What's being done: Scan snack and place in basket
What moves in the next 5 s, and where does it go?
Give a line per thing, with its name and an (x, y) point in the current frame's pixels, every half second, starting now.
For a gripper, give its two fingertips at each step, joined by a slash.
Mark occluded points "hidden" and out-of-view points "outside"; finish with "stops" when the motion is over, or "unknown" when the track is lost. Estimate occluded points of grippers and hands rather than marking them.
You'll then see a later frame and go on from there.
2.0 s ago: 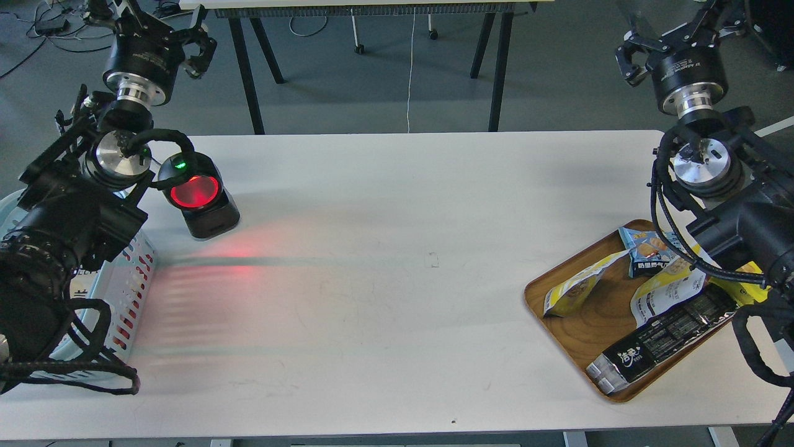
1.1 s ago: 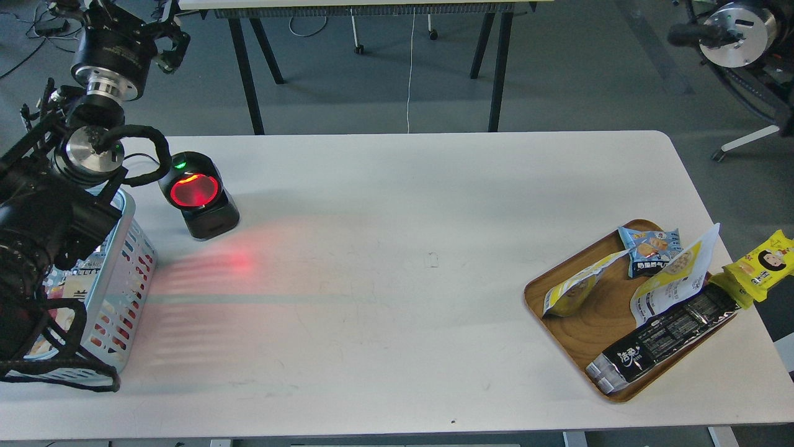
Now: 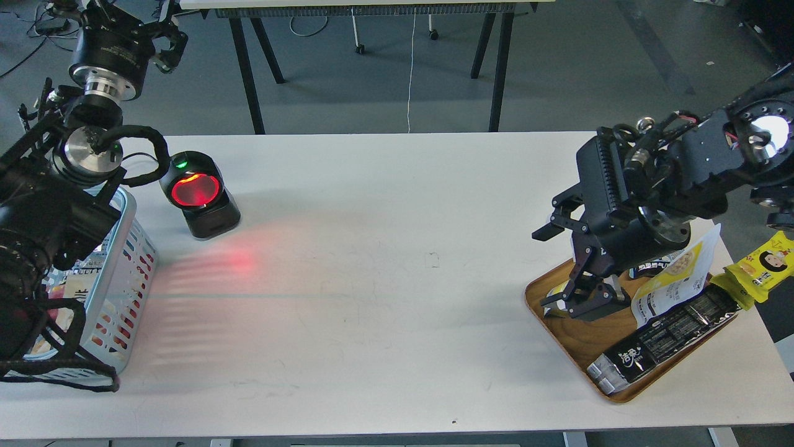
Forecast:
yellow and white snack pouch: (579, 284) (579, 284) (579, 286) (549, 259) (459, 244) (366, 230) (355, 230) (357, 246) (359, 260) stops
robot's left gripper: outside/(174, 7) outside/(178, 9) outside/(178, 9) outside/(175, 9) outside/(183, 9) outside/(182, 7) outside/(179, 6) outside/(177, 8) outside/(175, 7) outside/(166, 2) outside
robot's right gripper: (540, 301)/(534, 241) (610, 296)/(606, 257) (593, 272)/(593, 271) (576, 254)/(576, 254) (475, 209)/(475, 209) (382, 213)/(382, 213) (375, 215)/(375, 215) (380, 224)/(380, 220) (378, 232)/(380, 217) (351, 173)/(365, 128) outside

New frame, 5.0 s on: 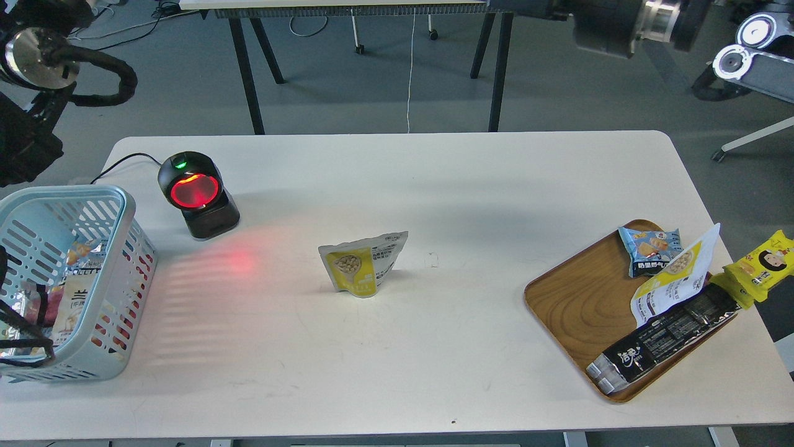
yellow and white snack pouch: (363, 261) (363, 261) (363, 261) (363, 261) (374, 266) (361, 254) (325, 229) (274, 212) (242, 216) stops
robot's left gripper: outside outside (423, 181)/(393, 144) (372, 260)/(351, 217) (366, 258)/(362, 249) (362, 246)/(362, 246) (345, 226)/(345, 226) (253, 192)/(253, 192) (228, 198)/(228, 198) (221, 197)/(221, 197) (228, 199)/(228, 199)
robot's right gripper: outside outside (695, 30)/(631, 69) (690, 35)/(626, 71) (691, 34)/(626, 71) (692, 35)/(628, 72) (707, 27)/(640, 65) (709, 25)/(642, 63) (711, 22)/(644, 61) stops

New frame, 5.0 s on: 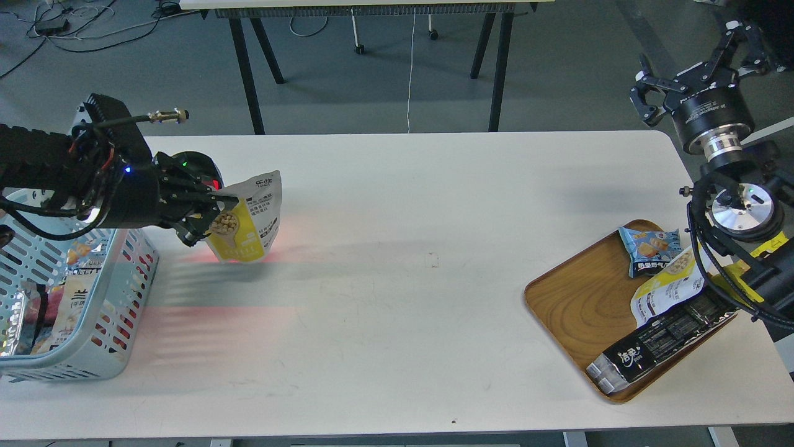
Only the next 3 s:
yellow and white snack pouch: (243, 217) (163, 170) (41, 157) (26, 210) (67, 243) stops
robot's left gripper: (227, 199)/(227, 199) (136, 136)/(136, 136) outside outside (43, 168)/outside (79, 24)/(54, 53) outside
robot's right gripper: (711, 18)/(643, 57) (711, 19)/(643, 58) (710, 17)/(642, 56) (713, 18)/(645, 57) (714, 16)/(645, 55) outside/(679, 24) outside

